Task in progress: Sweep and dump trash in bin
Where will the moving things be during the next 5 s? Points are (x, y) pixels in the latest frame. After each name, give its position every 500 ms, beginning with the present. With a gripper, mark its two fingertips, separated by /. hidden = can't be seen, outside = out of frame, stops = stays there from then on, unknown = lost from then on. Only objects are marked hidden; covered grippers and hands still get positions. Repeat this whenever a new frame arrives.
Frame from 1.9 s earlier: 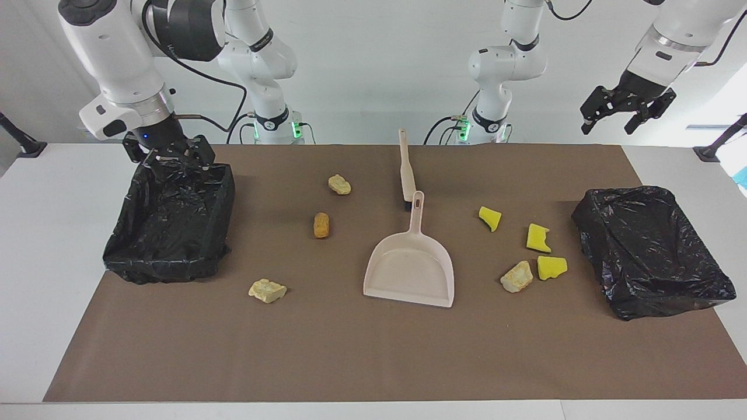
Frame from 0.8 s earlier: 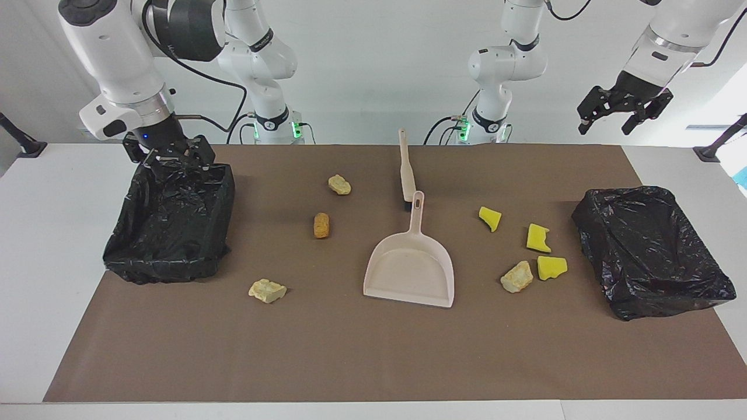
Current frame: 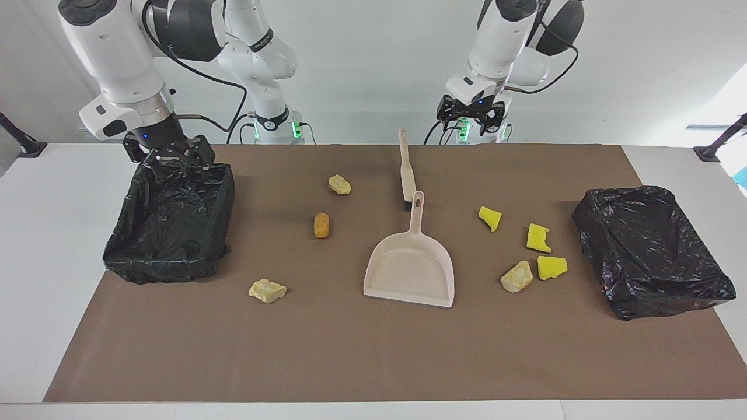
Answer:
beige hand brush: (406, 173) (406, 173) (406, 173) (406, 173) (408, 173) (437, 165) (492, 167) (532, 183) (574, 219) (562, 229) (538, 217)
yellow sponge piece: (538, 238) (538, 238) (538, 238) (538, 238) (538, 238) (538, 238) (538, 238) (538, 238) (538, 238) (538, 238) (516, 226)
yellow sponge piece: (551, 267) (551, 267) (551, 267) (551, 267) (551, 267) (551, 267) (551, 267) (551, 267) (551, 267) (550, 267) (525, 249)
robot's left gripper: (443, 131)/(477, 134) (411, 144)/(441, 145) (395, 156)/(422, 154) (391, 154)/(415, 152) (400, 155)/(407, 155) (421, 141)/(429, 140) (491, 138)/(500, 136) (562, 168)/(571, 167) (554, 207)/(564, 206) (549, 207)/(558, 207) (528, 196)/(537, 195)
robot's right gripper: (162, 174)/(204, 176) (162, 174)/(204, 176) (162, 174)/(204, 176) (162, 174)/(204, 176) (162, 174)/(204, 176) (164, 172)/(206, 174) (231, 192)/(269, 192) (340, 204)/(375, 206) (387, 214)/(419, 220) (401, 218)/(428, 223) (404, 213)/(429, 218)

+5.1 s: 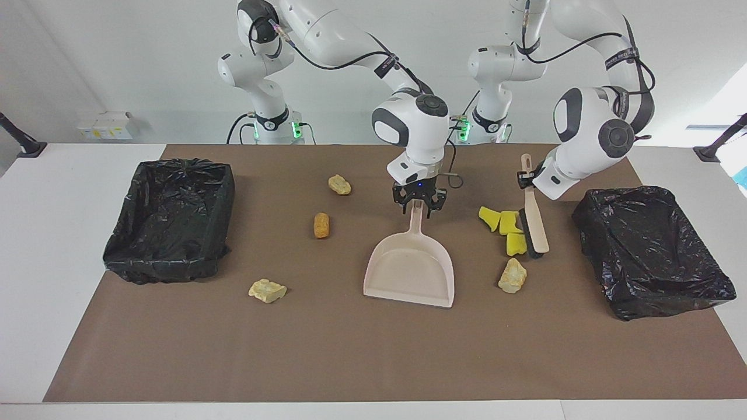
pink dustpan: (410, 261) (404, 262) (383, 265) (372, 263) (366, 246) (363, 233) (377, 232) (381, 234) (384, 235) (389, 236) (392, 238)
beige hand brush: (532, 212) (551, 211) (552, 250) (531, 259) (529, 240) (544, 213) (539, 199) (495, 198) (442, 201) (424, 202) (493, 219)
yellow sponge piece: (490, 218) (490, 218) (490, 218) (490, 218) (490, 218) (490, 218) (490, 218) (451, 222) (403, 227) (388, 229) (386, 231)
yellow sponge piece: (510, 223) (517, 225) (517, 225) (516, 222) (514, 212) (513, 203) (513, 203) (469, 207) (416, 212) (403, 216) (403, 218)
yellow sponge piece: (518, 244) (529, 246) (529, 246) (528, 244) (525, 234) (522, 224) (523, 225) (481, 229) (429, 234) (411, 239) (409, 242)
bread chunk with orange crust: (512, 275) (514, 275) (514, 275) (512, 271) (504, 258) (493, 251) (495, 251) (492, 251) stops
robot's left gripper: (523, 188)/(531, 188) (534, 182)/(543, 182) (553, 224)/(563, 226) (536, 235)/(545, 239) (523, 204)/(531, 207) (547, 181)/(555, 179) (529, 173)/(535, 170) (486, 178)/(493, 176) (431, 179)/(438, 178) (412, 177)/(419, 177) (498, 189)/(506, 188)
robot's right gripper: (405, 212)/(429, 217) (407, 213)/(418, 214) (360, 213)/(371, 211) (325, 225)/(333, 218) (310, 231)/(313, 221) (318, 237)/(317, 228) (332, 231)/(332, 221) (331, 224)/(333, 215) (334, 227)/(335, 219) (343, 233)/(344, 224) (344, 234)/(345, 225)

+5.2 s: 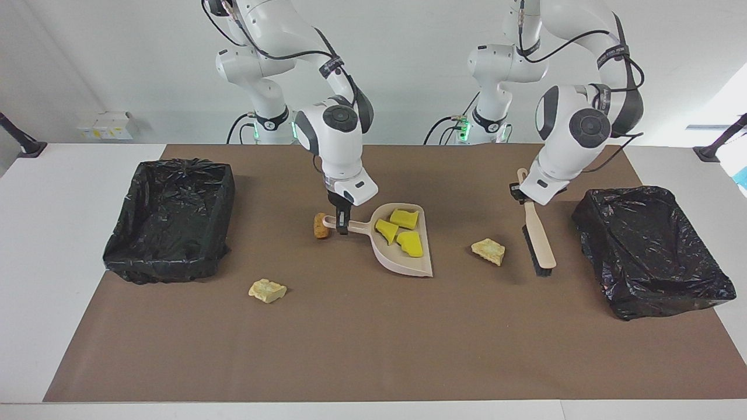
pink dustpan: (392, 238) (392, 238) (394, 238) (396, 238) (383, 242) (326, 240) (259, 236) (144, 204) (135, 200) (120, 188) (113, 173)
beige hand brush: (535, 229) (517, 237) (440, 218) (435, 217) (473, 213) (510, 210) (545, 208) (544, 208) (541, 209) (523, 214) (512, 215)
yellow sponge piece: (386, 231) (386, 231) (385, 230) (393, 228) (384, 229) (327, 227) (261, 224) (146, 192) (141, 189) (153, 199) (157, 208)
yellow sponge piece: (404, 218) (404, 218) (406, 218) (409, 217) (400, 220) (346, 217) (283, 213) (170, 183) (164, 181) (175, 193) (167, 201)
yellow sponge piece: (410, 243) (410, 243) (392, 247) (392, 250) (379, 255) (321, 254) (253, 252) (138, 219) (134, 218) (153, 226) (153, 228)
bread chunk with orange crust: (488, 251) (488, 251) (416, 240) (413, 242) (401, 245) (346, 242) (281, 238) (166, 206) (163, 206) (195, 230) (195, 230)
robot's left gripper: (520, 200)/(529, 199) (494, 210)/(503, 210) (428, 190)/(436, 190) (443, 178)/(451, 178) (488, 179)/(497, 179) (521, 177)/(531, 177) (538, 178)/(547, 178) (532, 180)/(541, 180) (524, 184)/(533, 184) (508, 190)/(516, 190) (464, 181)/(472, 181)
robot's right gripper: (344, 234)/(345, 225) (344, 234)/(345, 226) (347, 236)/(348, 227) (349, 236)/(350, 227) (309, 229)/(312, 219) (229, 231)/(234, 221) (144, 224)/(149, 214) (72, 195)/(78, 185) (60, 180)/(66, 170) (41, 146)/(49, 136) (76, 151)/(84, 141)

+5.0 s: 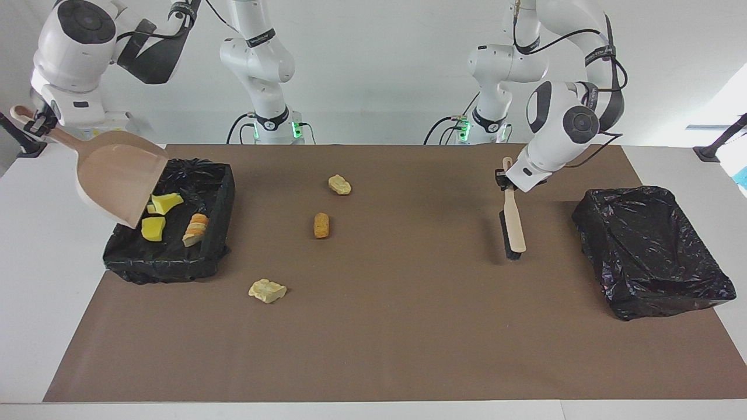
pink dustpan: (112, 171) (244, 200) (278, 216) (317, 270) (359, 285) (402, 287) (415, 292) stops
beige hand brush: (511, 215) (417, 194) stops
yellow sponge piece: (158, 209) (177, 222) stops
robot's left gripper: (458, 179)/(467, 179) (408, 172)/(416, 171) (413, 174)/(422, 174) (418, 181)/(447, 178) (476, 192)/(506, 188) (531, 195)/(562, 194) (567, 165)/(603, 167) (572, 141)/(612, 143) (565, 146)/(604, 149) (570, 144)/(610, 147) (570, 144)/(610, 146)
robot's right gripper: (82, 153)/(89, 144) (174, 179)/(181, 170) (233, 196)/(242, 188) (278, 221)/(289, 216) (332, 235)/(344, 232) (388, 233)/(399, 233) (408, 245)/(421, 245) (395, 233)/(429, 234) (402, 201)/(434, 204) (403, 175)/(432, 177) (400, 167)/(428, 168)

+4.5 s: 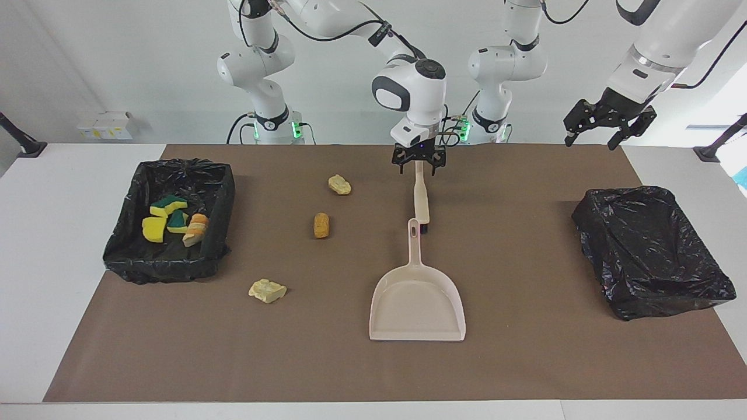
pink dustpan: (417, 294) (417, 294) (417, 294) (417, 294) (417, 294) (417, 294) (417, 294) (417, 294) (420, 294) (438, 277) (465, 238)
beige hand brush: (421, 194) (421, 194) (418, 193) (398, 193) (369, 195) (320, 218) (263, 255) (241, 276) (273, 260) (314, 228) (313, 209)
pale yellow bread chunk: (267, 291) (267, 291) (267, 291) (267, 291) (267, 291) (267, 291) (267, 291) (270, 290) (299, 275) (340, 250) (341, 249)
robot's left gripper: (570, 144)/(610, 146) (571, 144)/(611, 146) (571, 144)/(611, 146) (575, 151)/(616, 153) (513, 208)/(553, 210) (433, 242)/(468, 242) (405, 244)/(438, 245) (401, 245)/(429, 247) (419, 243)/(430, 244) (464, 227)/(475, 234) (526, 202)/(532, 213)
robot's right gripper: (403, 173)/(432, 175) (401, 167)/(428, 168) (410, 170)/(419, 170) (405, 168)/(413, 169) (357, 165)/(367, 167) (303, 190)/(313, 190) (243, 223)/(253, 222) (237, 246)/(246, 244) (265, 232)/(273, 228) (300, 204)/(308, 200) (293, 180)/(302, 178)

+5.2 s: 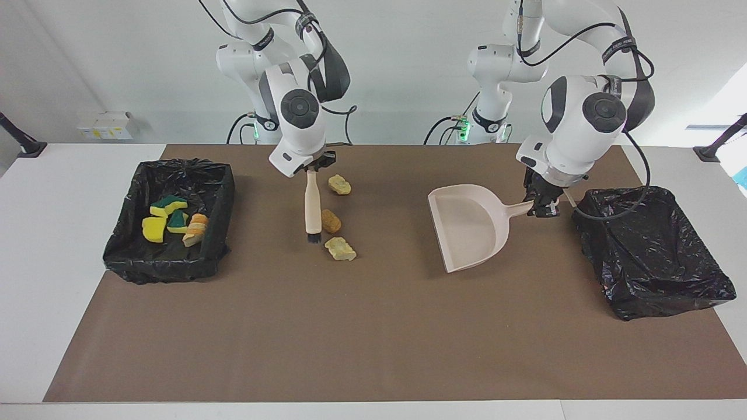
pink dustpan: (475, 224) (455, 227) (443, 225) (442, 225) (442, 225) (445, 234) (436, 230) (425, 222) (424, 224) (424, 224) (437, 234)
beige hand brush: (313, 202) (319, 173) (332, 150) (342, 169) (354, 192) (336, 194) (308, 211) (298, 221) (331, 221) (345, 220) (378, 210)
pale yellow bread chunk: (341, 249) (341, 249) (341, 249) (341, 249) (342, 253) (342, 253) (342, 253) (342, 253) (356, 249) (368, 248) (416, 257)
small tan nugget: (340, 184) (340, 184) (340, 184) (337, 185) (355, 216) (358, 214) (357, 215) (357, 215) (360, 214) (370, 211) (404, 213)
orange-brown croquette: (329, 220) (329, 220) (329, 220) (329, 220) (326, 231) (329, 231) (328, 230) (328, 230) (345, 227) (357, 224) (408, 226)
robot's left gripper: (528, 204)/(532, 214) (504, 208)/(508, 217) (488, 205)/(492, 214) (488, 205)/(492, 214) (488, 205)/(492, 214) (487, 206)/(493, 214) (477, 203)/(482, 211) (469, 199)/(473, 207) (466, 197)/(471, 205) (464, 197)/(469, 205) (476, 203)/(482, 211)
robot's right gripper: (303, 171)/(312, 170) (330, 144)/(338, 147) (349, 123)/(356, 128) (357, 146)/(364, 150) (369, 169)/(376, 173) (352, 163)/(360, 166) (303, 181)/(312, 181) (294, 196)/(303, 195) (320, 194)/(328, 192) (364, 189)/(372, 188) (394, 181)/(402, 180)

